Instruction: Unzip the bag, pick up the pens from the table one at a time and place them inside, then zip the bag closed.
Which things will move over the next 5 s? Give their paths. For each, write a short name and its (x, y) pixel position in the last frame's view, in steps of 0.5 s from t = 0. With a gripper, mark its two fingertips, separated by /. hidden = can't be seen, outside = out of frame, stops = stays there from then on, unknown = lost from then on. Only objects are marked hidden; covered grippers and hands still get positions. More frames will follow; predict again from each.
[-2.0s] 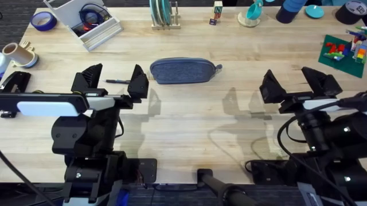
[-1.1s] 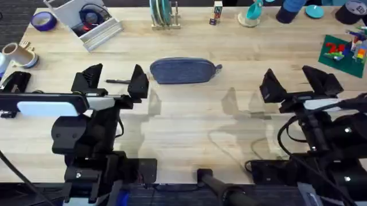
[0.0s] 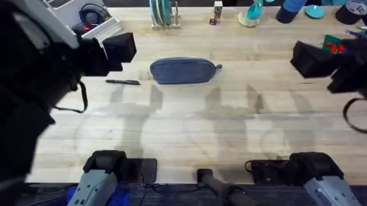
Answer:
robot's left gripper: (81, 36)/(121, 35) (85, 38)/(124, 37) (94, 39)/(131, 39) (95, 38)/(131, 38) (95, 25)/(127, 38) (115, 24)/(133, 42) (133, 32)/(142, 51) (145, 37)/(151, 56) (153, 50)/(156, 70) (157, 54)/(159, 76) (158, 59)/(159, 71)
robot's right gripper: (302, 42)/(343, 40) (294, 27)/(333, 27) (287, 21)/(323, 22) stops

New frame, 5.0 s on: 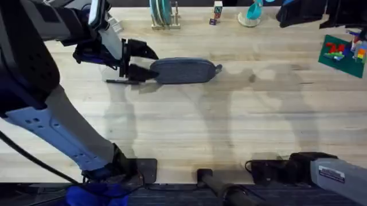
robot's left gripper: (158, 59)/(159, 71) (159, 65)/(159, 65) stops
robot's right gripper: (285, 22)/(321, 23) (285, 22)/(321, 23) (285, 24)/(321, 22) (267, 38)/(294, 23) (261, 50)/(279, 30) (262, 49)/(277, 28) (257, 50)/(266, 30) (250, 52)/(255, 34) (245, 51)/(250, 33) (237, 56)/(240, 39) (230, 60)/(233, 44)

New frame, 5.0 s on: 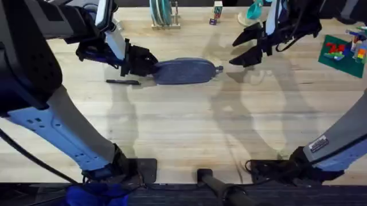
robot's right gripper: (230, 60)/(233, 44) (226, 61)/(228, 46) (220, 69)/(222, 54) (217, 72)/(218, 57) (217, 74)/(218, 59) (217, 75)/(218, 61) (216, 74)/(217, 64) (217, 69)/(217, 69) (217, 70)/(217, 70) (220, 67)/(220, 67) (212, 66)/(212, 66)

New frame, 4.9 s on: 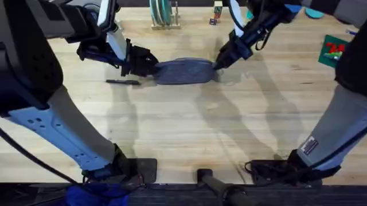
robot's right gripper: (214, 67)/(214, 67) (207, 65)/(207, 65) (201, 67)/(201, 67) (193, 66)/(193, 66) (181, 64)/(181, 64) (169, 65)/(169, 65) (163, 64)/(163, 64) (161, 64)/(161, 64) (162, 66)/(162, 66) (158, 81)/(161, 62) (159, 83)/(162, 64)

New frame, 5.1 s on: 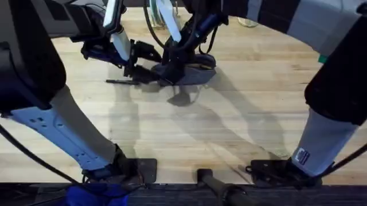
robot's left gripper: (163, 63)/(163, 74) (164, 59)/(163, 80) (155, 52)/(156, 73) (135, 37)/(141, 56) (121, 30)/(134, 44) (131, 4)/(151, 23) (110, 11)/(142, 26) (106, 45)/(141, 57) (109, 51)/(142, 61) stops
robot's right gripper: (159, 83)/(162, 64) (159, 83)/(162, 64) (163, 78)/(166, 59) (178, 55)/(186, 41) (187, 41)/(198, 28) (211, 39)/(224, 28) (223, 43)/(238, 29) (228, 46)/(242, 32) (232, 43)/(239, 36) (236, 39)/(236, 39) (228, 47)/(228, 47)

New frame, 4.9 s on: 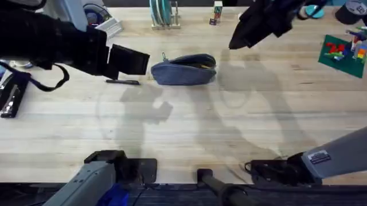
robot's right gripper: (230, 45)/(230, 45) (218, 49)/(218, 49) (204, 61)/(204, 61) (203, 68)/(203, 68) (202, 69)/(202, 68) (202, 76)/(201, 61) (201, 76)/(201, 60) (200, 66)/(202, 51) (211, 43)/(218, 25) (223, 27)/(234, 8) (229, 51)/(241, 31)

